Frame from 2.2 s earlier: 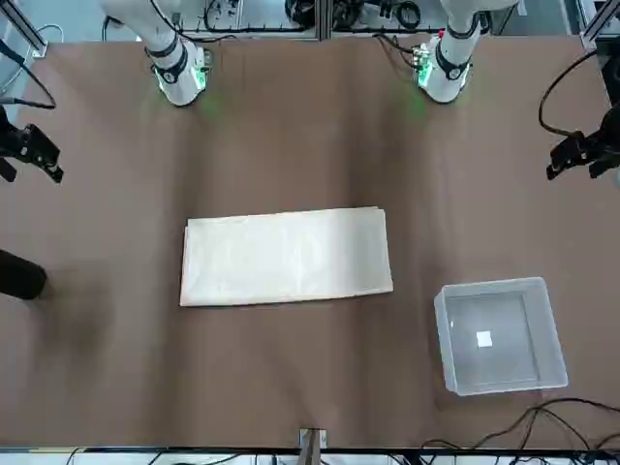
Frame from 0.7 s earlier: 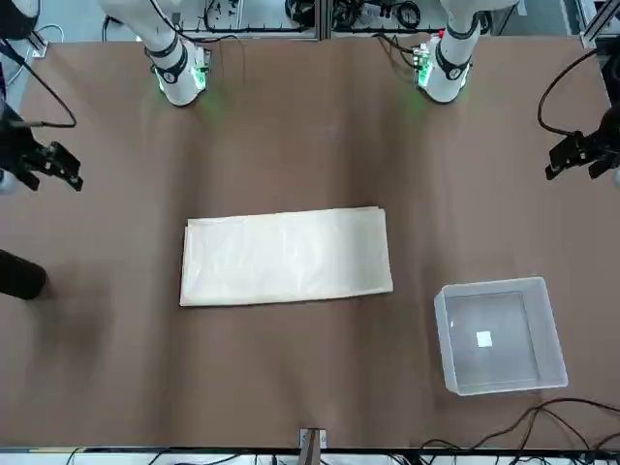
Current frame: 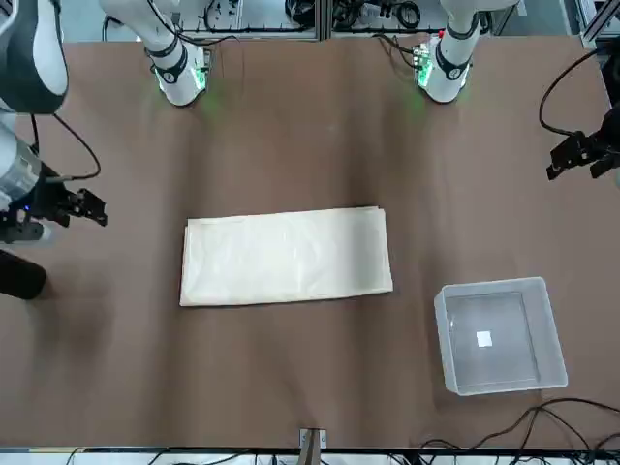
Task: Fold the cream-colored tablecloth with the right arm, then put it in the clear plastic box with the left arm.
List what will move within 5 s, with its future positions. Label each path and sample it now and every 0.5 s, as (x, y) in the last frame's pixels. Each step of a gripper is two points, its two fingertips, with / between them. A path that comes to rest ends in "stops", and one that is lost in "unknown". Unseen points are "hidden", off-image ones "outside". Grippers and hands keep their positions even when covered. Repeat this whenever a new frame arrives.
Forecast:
left gripper: (106, 217)/(103, 226) (127, 238)/(125, 245) (146, 249)/(145, 256) (164, 257)/(162, 263) (173, 263)/(171, 270) (183, 264)/(181, 270) (195, 261)/(192, 266) (200, 260)/(197, 265) (202, 259)/(199, 264) stops
right gripper: (547, 171)/(550, 179) (547, 171)/(549, 180) (545, 172)/(548, 181) (542, 172)/(545, 180) (533, 172)/(535, 181) (522, 175)/(524, 184) (517, 175)/(519, 184) stops

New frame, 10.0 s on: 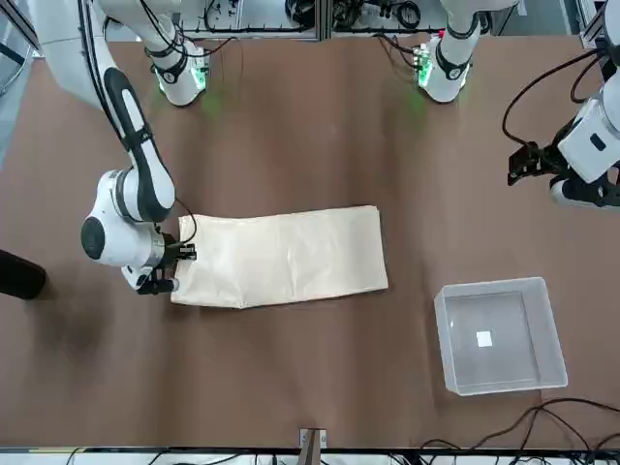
cream-colored tablecloth: (281, 257) (272, 255) (262, 250) (257, 245) (257, 240) (263, 236) (267, 235) (269, 233) (274, 235) (280, 240) (285, 243)
left gripper: (197, 252)/(196, 256) (189, 243)/(189, 247) (182, 230)/(181, 234) (185, 214)/(184, 218) (197, 200)/(196, 204) (214, 192)/(212, 196) (226, 186)/(224, 190) (237, 177)/(234, 181) (249, 178)/(246, 182) (260, 188)/(257, 191) (270, 190)/(267, 194)
right gripper: (509, 176)/(511, 185) (509, 176)/(511, 185) (510, 176)/(512, 186) (513, 176)/(515, 186) (516, 177)/(518, 185) (520, 178)/(523, 187) (530, 180)/(533, 189) (537, 182)/(540, 191) stops

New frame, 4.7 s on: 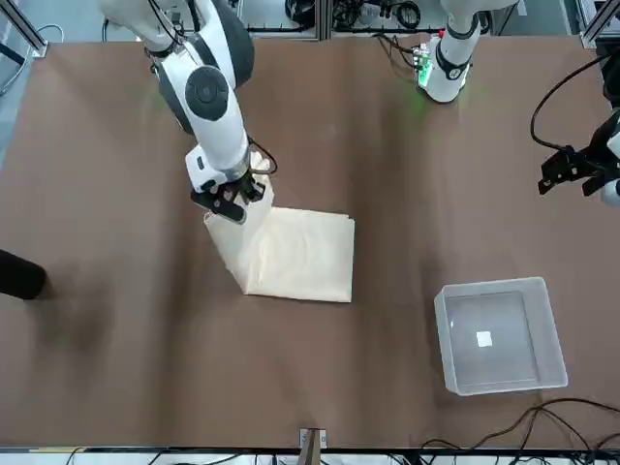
cream-colored tablecloth: (281, 242) (287, 244) (292, 246) (296, 248) (299, 251) stops
left gripper: (262, 193)/(259, 197) (275, 189)/(272, 192) (286, 189)/(284, 192) (296, 191)/(293, 195) (304, 196)/(301, 200) (309, 204)/(306, 208) (311, 214)/(308, 218) (313, 215)/(310, 219) (314, 213)/(309, 217) stops

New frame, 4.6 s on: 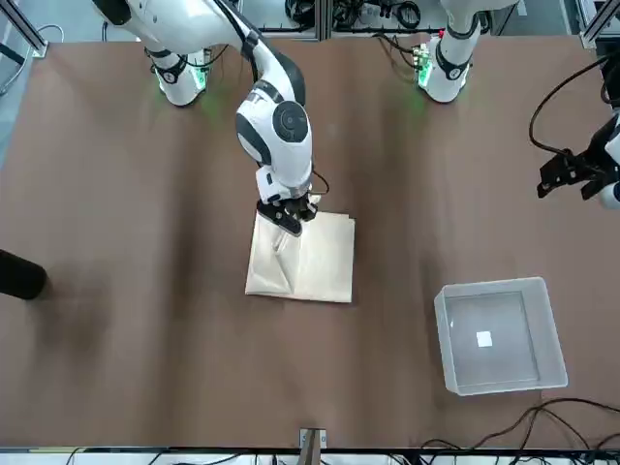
left gripper: (317, 212)/(306, 220) (319, 214)/(308, 222) (321, 215)/(309, 224) (299, 223)/(289, 230) (240, 242)/(234, 252) (190, 252)/(186, 263) (145, 252)/(141, 264) (102, 240)/(99, 253) (80, 231)/(77, 242) (72, 232)/(68, 243) (71, 232)/(67, 243)
right gripper: (538, 188)/(541, 198) (537, 188)/(540, 198) (536, 188)/(539, 198) (528, 188)/(531, 198) (481, 197)/(482, 206) (439, 213)/(440, 222) (409, 229)/(410, 239) (393, 245)/(393, 254) (374, 256)/(374, 266) (356, 264)/(357, 274) (344, 265)/(344, 274)

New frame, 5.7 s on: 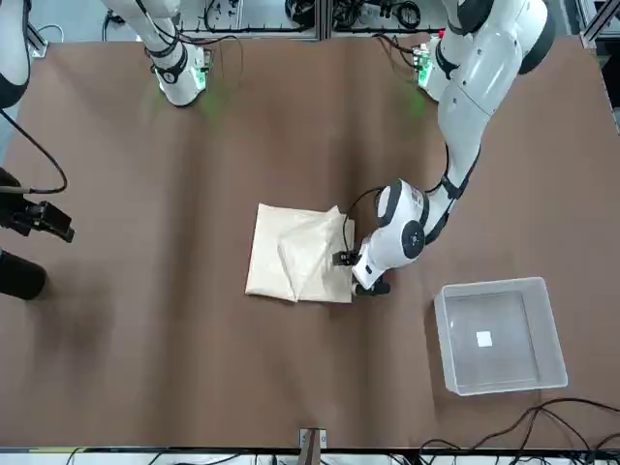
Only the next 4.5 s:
cream-colored tablecloth: (300, 254) (300, 254) (320, 252) (339, 248) (351, 244) (349, 242) (341, 240) (332, 241) (324, 241) (320, 246)
left gripper: (74, 232)/(70, 242) (74, 232)/(70, 242) (76, 232)/(72, 242) (77, 232)/(73, 242) (78, 232)/(74, 242) (79, 231)/(75, 242) (81, 230)/(77, 241) (83, 230)/(80, 241) stops
right gripper: (333, 255)/(334, 264) (337, 258)/(337, 263) (354, 254)/(354, 259) (368, 247)/(368, 252) (372, 240)/(372, 245) (362, 232)/(363, 237) (348, 225)/(349, 230) (335, 223)/(336, 227) (322, 220)/(323, 225) (309, 221)/(310, 226)

